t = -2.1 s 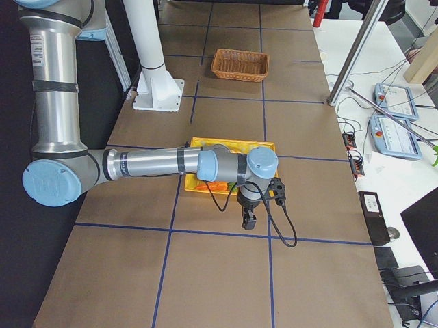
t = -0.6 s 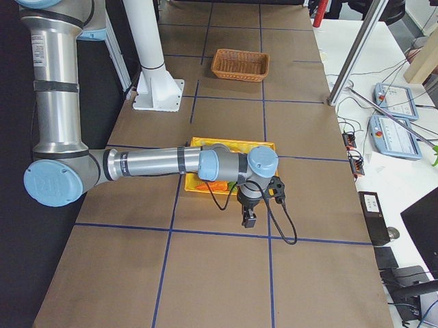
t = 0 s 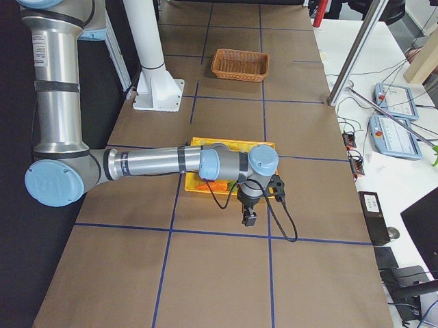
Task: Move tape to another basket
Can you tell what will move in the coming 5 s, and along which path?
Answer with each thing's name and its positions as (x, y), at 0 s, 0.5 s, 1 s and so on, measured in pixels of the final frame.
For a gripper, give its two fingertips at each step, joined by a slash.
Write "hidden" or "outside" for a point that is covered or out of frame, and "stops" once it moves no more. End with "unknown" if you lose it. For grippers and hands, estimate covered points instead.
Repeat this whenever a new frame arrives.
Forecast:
yellow tape roll: hidden hidden hidden hidden (248, 181) (248, 181) (248, 179) (249, 174) hidden hidden (233, 90)
robot's left gripper: outside outside outside outside outside outside outside outside outside outside (252, 13)/(254, 12)
robot's right gripper: (240, 200)/(245, 222) (243, 194)/(250, 215) (245, 182)/(253, 201) (249, 177)/(258, 194) (249, 173)/(257, 189) (247, 175)/(255, 189) (249, 181)/(254, 190) (252, 180)/(254, 183) (256, 153)/(257, 157) (249, 119)/(249, 123) (238, 104)/(237, 108)

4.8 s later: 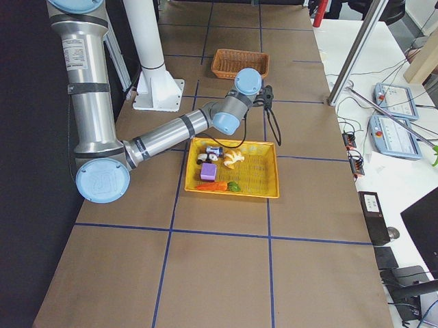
yellow tape roll: hidden (231, 83) (228, 68) (222, 52) (215, 36) (211, 27) (211, 25) (211, 23) (211, 21) (210, 18) (211, 15)
robot's left gripper: (253, 6)/(256, 5) (247, 31)/(249, 28) (234, 39)/(238, 26) (232, 33)/(237, 16) (231, 27)/(236, 8) (224, 21)/(231, 1) (218, 21)/(226, 1) (215, 22)/(223, 1) (213, 21)/(221, 3) (216, 11)/(216, 11) (216, 4)/(216, 4)
robot's right gripper: (241, 107)/(241, 111) (233, 98)/(233, 102) (229, 81)/(229, 85) (228, 62)/(227, 66) (214, 44)/(213, 48) (210, 36)/(209, 40) (211, 34)/(210, 38) (210, 33)/(209, 37) (209, 33)/(208, 37) (210, 31)/(208, 41) (207, 35)/(204, 54)

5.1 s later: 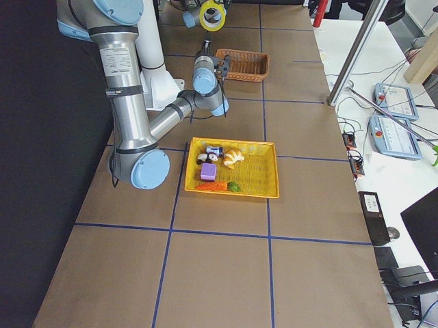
yellow tape roll: (212, 16) (227, 36) (237, 52) (239, 57) (240, 60) stops
robot's left gripper: (217, 5)/(217, 5) (228, 29)/(228, 29) (243, 54)/(243, 54) (244, 62)/(244, 62) (243, 63)/(243, 63) (242, 66)/(242, 66) (243, 63)/(244, 68) (257, 35)/(258, 43) outside/(263, 7) outside outside
robot's right gripper: (207, 37)/(204, 56) (221, 53)/(217, 72) (238, 66)/(234, 85) (248, 76)/(243, 95) (250, 83)/(244, 102) (249, 84)/(243, 103) (250, 84)/(245, 103) (263, 98)/(259, 118) (268, 135)/(268, 156) (247, 180)/(252, 203) (233, 192)/(236, 216)

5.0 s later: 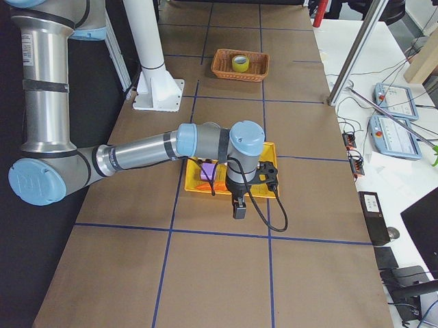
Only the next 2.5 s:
robot's right gripper: (233, 192)/(237, 216) (222, 197)/(225, 221) (217, 199)/(219, 223) (215, 200)/(217, 223) (217, 198)/(219, 222) (216, 202)/(218, 226)

